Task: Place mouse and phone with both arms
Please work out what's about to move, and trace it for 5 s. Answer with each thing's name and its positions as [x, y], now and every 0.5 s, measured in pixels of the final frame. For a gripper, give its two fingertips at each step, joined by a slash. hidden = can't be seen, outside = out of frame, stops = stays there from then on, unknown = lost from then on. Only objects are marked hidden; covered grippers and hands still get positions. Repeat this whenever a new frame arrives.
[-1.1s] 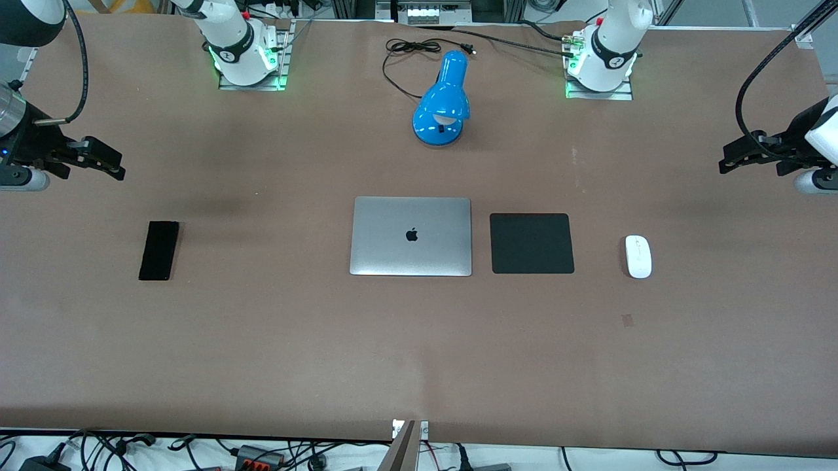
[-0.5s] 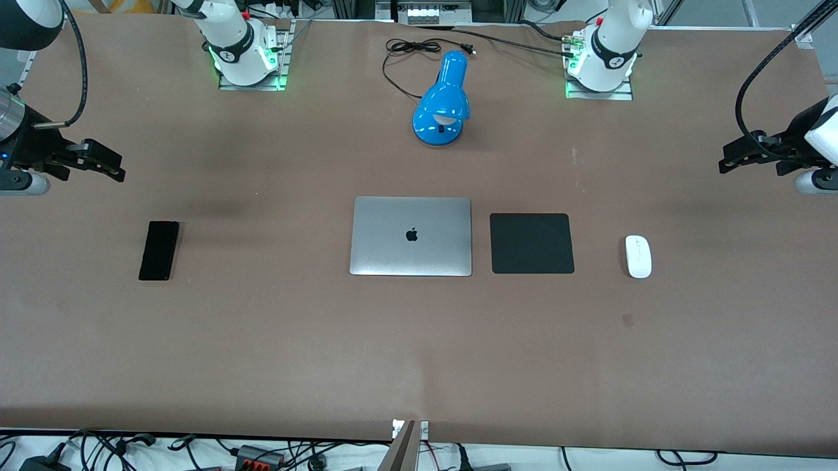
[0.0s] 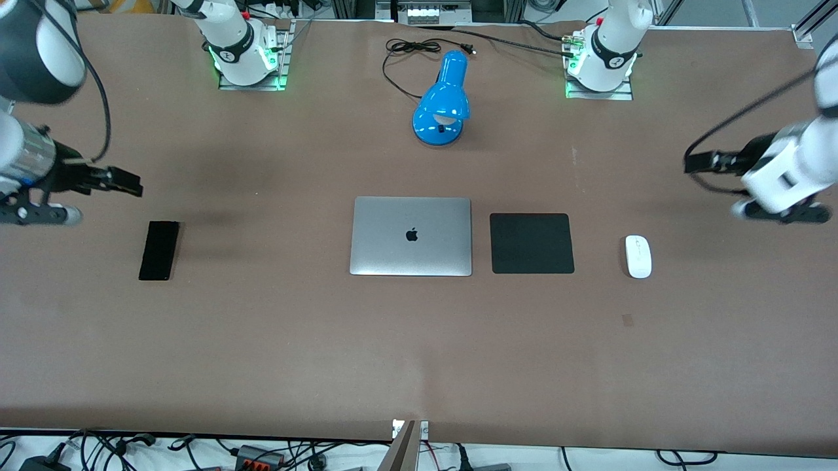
black phone: [158, 250] [158, 250] [158, 250] [158, 250] [158, 250] [158, 250] [158, 250] [163, 250] [206, 251] [249, 252] [278, 250]
white computer mouse: [638, 256] [638, 256] [638, 256] [638, 256] [637, 256] [620, 246] [604, 236] [587, 228] [564, 233] [542, 239] [538, 239]
robot's left gripper: [686, 169]/[733, 171] [650, 226]/[690, 228] [628, 248]/[664, 254] [622, 258]/[657, 263] [626, 263]/[649, 266] [641, 259]/[665, 263] [652, 242]/[679, 247] [563, 238]/[588, 242] [532, 243]/[554, 245] [527, 245]/[548, 247] [524, 245]/[552, 247]
robot's right gripper: [92, 191]/[139, 193] [113, 226]/[155, 229] [121, 245]/[157, 251] [136, 248]/[169, 255] [141, 246]/[173, 253] [141, 245]/[172, 253] [144, 247]/[173, 254] [147, 248]/[172, 253] [167, 258]/[196, 259] [232, 254]/[261, 256] [276, 243]/[304, 246]

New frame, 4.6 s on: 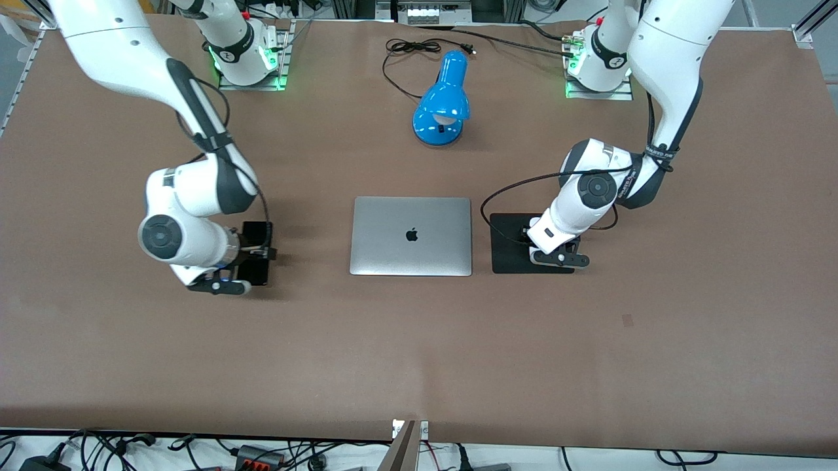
black phone: [255, 253] [283, 250] [308, 246] [320, 245] stops
robot's left gripper: [527, 245]/[548, 247] [523, 245]/[554, 248] [540, 246]/[575, 248] [585, 254]/[626, 253] [671, 240]/[718, 239] [718, 206]/[770, 207] [716, 169]/[766, 171] [722, 171]/[775, 173] stops
robot's right gripper: [240, 252]/[268, 255] [278, 243]/[306, 245] [294, 245]/[321, 247] [304, 244]/[331, 246] [306, 244]/[338, 246] [256, 243]/[295, 246] [164, 236]/[212, 238] [65, 229]/[116, 234] [19, 215]/[75, 218] [41, 184]/[94, 186] [45, 176]/[97, 178]

